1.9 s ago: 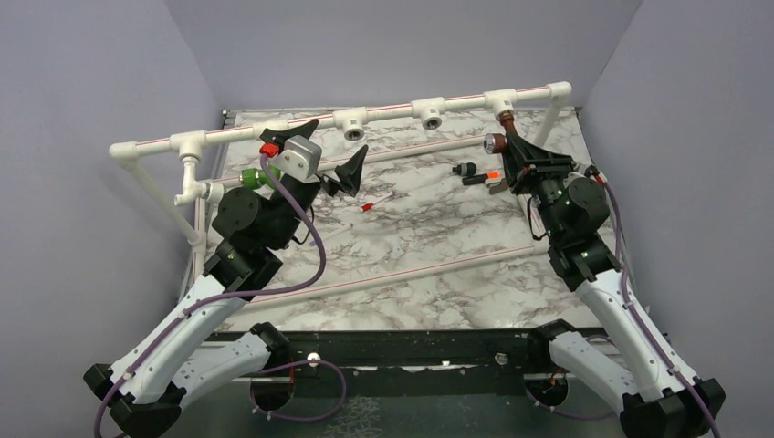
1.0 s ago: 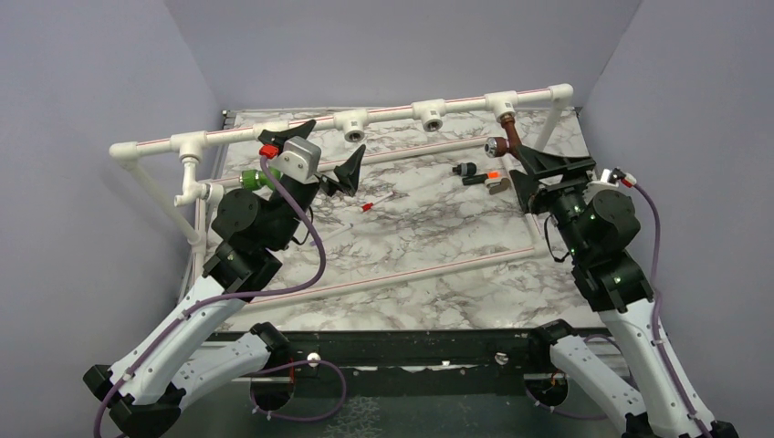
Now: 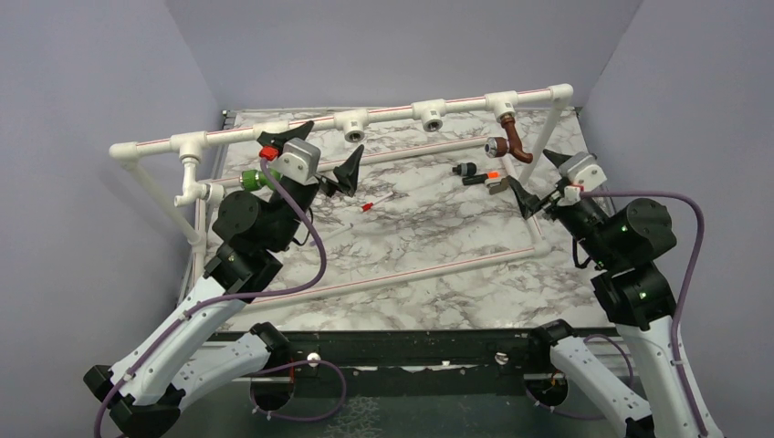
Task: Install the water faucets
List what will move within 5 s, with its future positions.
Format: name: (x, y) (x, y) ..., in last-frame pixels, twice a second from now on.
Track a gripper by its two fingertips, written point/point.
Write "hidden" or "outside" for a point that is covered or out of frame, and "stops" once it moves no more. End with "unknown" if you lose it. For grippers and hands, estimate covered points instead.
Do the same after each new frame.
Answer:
robot's right gripper: (509, 174)/(542, 150) (509, 170)/(535, 142) (506, 153)/(527, 130) (497, 146)/(510, 130) (507, 138)/(515, 132) (508, 136)/(519, 133) (507, 133)/(514, 136) (510, 135)/(511, 141) (514, 139)/(510, 145) (515, 141)/(509, 156) (523, 139)/(518, 166)

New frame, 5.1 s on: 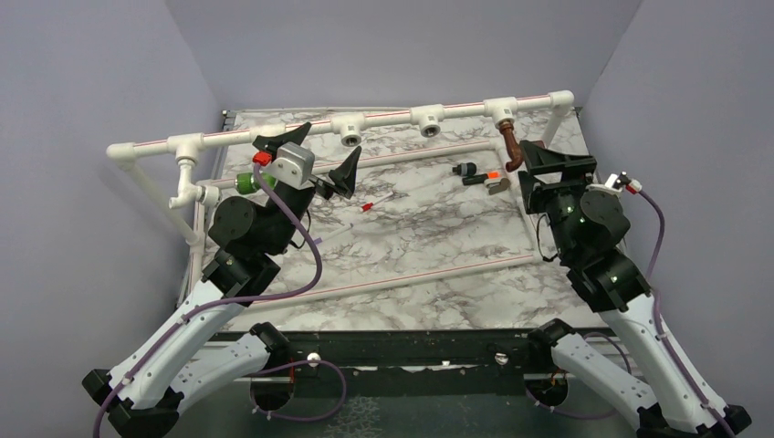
robot's right gripper: (526, 142)/(523, 170) (529, 155)/(552, 168) (513, 183)/(552, 158) (513, 173)/(537, 141) (510, 165)/(522, 140) (517, 147)/(522, 139) (512, 149)/(520, 143) (506, 149)/(516, 147) (506, 145)/(512, 148) (507, 141)/(507, 147) (512, 143)/(510, 150)

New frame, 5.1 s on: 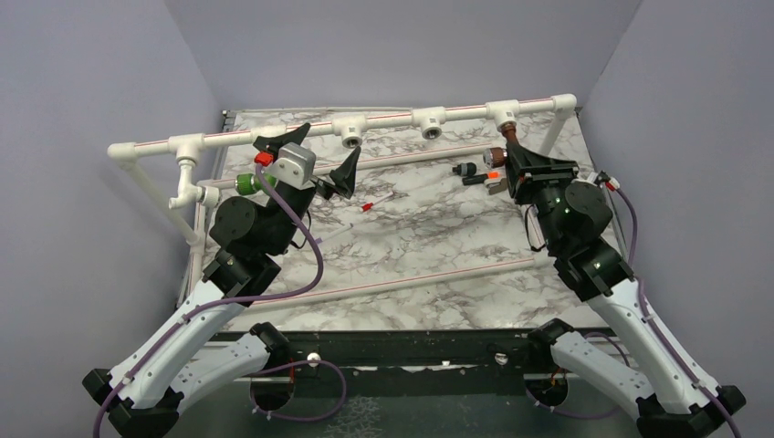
robot's right gripper: (514, 142)/(510, 153) (535, 139)/(524, 164) (549, 150)/(551, 173) (531, 154)/(567, 150) (522, 186)/(554, 151) (526, 182)/(548, 147) (527, 167)/(531, 137) (521, 157)/(515, 134) (511, 151)/(507, 141) (505, 151)/(509, 143) (497, 149)/(508, 142)

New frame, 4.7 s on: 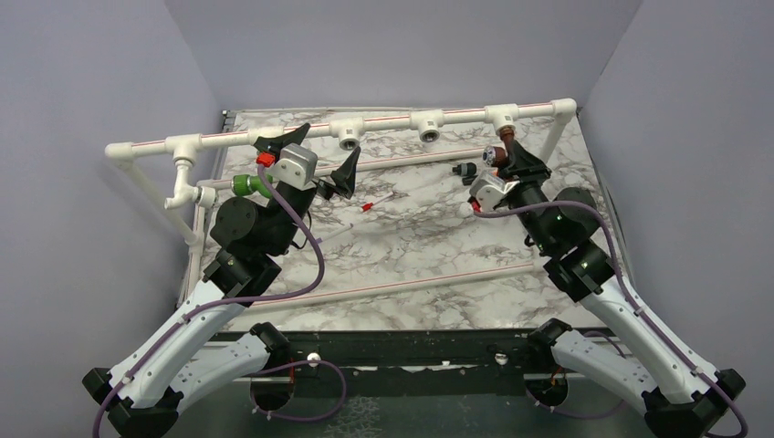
robot's right gripper: (501, 151)/(509, 142) (498, 147)/(510, 143) (500, 142)/(507, 146) (504, 142)/(503, 149) (506, 146)/(502, 154) (505, 148)/(498, 170) (519, 158)/(522, 181) (536, 167)/(561, 181) (520, 180)/(558, 155) (512, 187)/(534, 154) (511, 172)/(522, 147)

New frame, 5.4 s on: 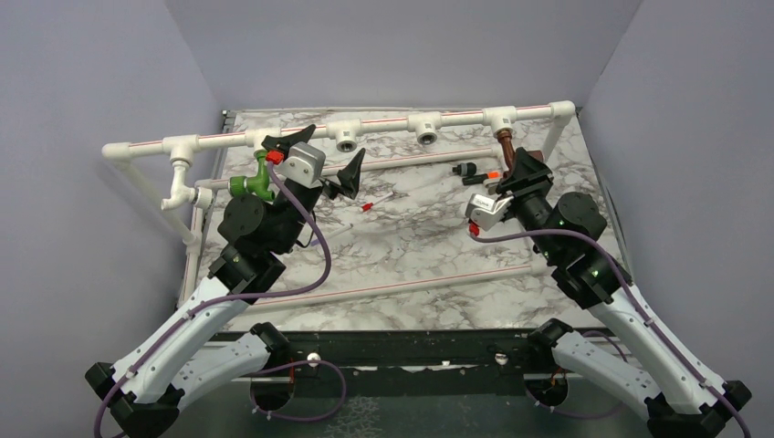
brown faucet: (518, 157) (515, 157) (507, 154) (499, 150) (496, 149) (493, 144) (496, 147) (500, 150) stops
robot's right gripper: (513, 160)/(518, 149) (507, 159)/(515, 152) (494, 156)/(504, 151) (484, 147)/(493, 146) (486, 141)/(490, 145) (490, 134)/(487, 139) (494, 135)/(488, 144) (497, 129)/(489, 148) (491, 156)/(487, 177) (500, 168)/(505, 186) (517, 165)/(550, 167)

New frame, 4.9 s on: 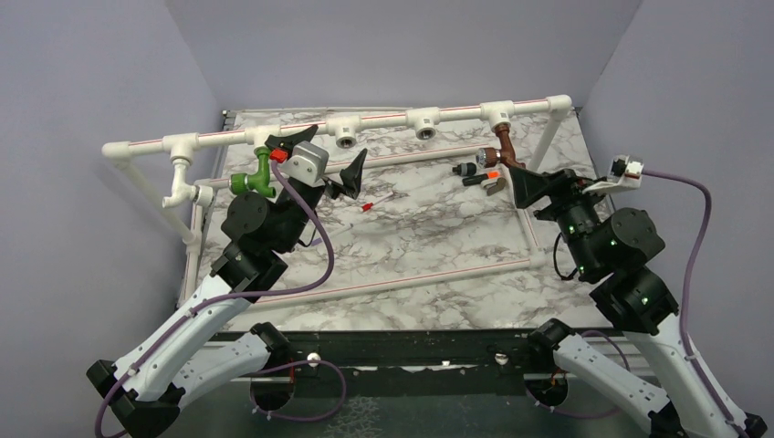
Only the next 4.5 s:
robot's right gripper: (514, 167)/(541, 172) (529, 175)/(572, 156) (525, 179)/(555, 147) (523, 173)/(550, 140) (511, 184)/(531, 149) (499, 175)/(514, 145) (509, 157)/(516, 138) (510, 150)/(512, 145) (507, 152)/(513, 146) (502, 152)/(512, 148)

